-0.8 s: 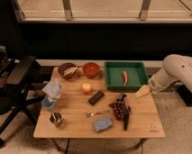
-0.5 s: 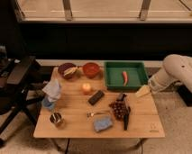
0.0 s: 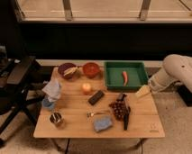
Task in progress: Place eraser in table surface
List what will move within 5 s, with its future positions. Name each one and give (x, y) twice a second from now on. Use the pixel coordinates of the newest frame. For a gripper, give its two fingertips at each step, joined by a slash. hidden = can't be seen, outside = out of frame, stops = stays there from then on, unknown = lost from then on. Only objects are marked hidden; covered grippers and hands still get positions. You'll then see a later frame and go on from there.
robot's right gripper: (137, 97)/(153, 92) (137, 97)/(153, 92) (137, 97)/(153, 92) (138, 96)/(153, 92) (129, 93)/(144, 88) (115, 90)/(131, 87) (108, 89)/(126, 87) (108, 88)/(126, 87) (100, 82)/(117, 82) (95, 84)/(111, 85) (92, 87)/(109, 88)

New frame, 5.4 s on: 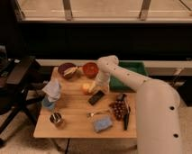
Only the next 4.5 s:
black rectangular eraser: (96, 98) (97, 98) (97, 99) (100, 95) (104, 85) (105, 80) (101, 87) (95, 94) (92, 98) (93, 100)
robot's right gripper: (92, 91)/(108, 91) (93, 94)/(108, 94) (99, 96)/(104, 96) (104, 90)/(105, 90) (110, 78)/(111, 79) (112, 72)/(113, 72) (107, 79)/(108, 80) (98, 87)/(99, 87) (93, 90)/(100, 91) (90, 92)/(105, 93)

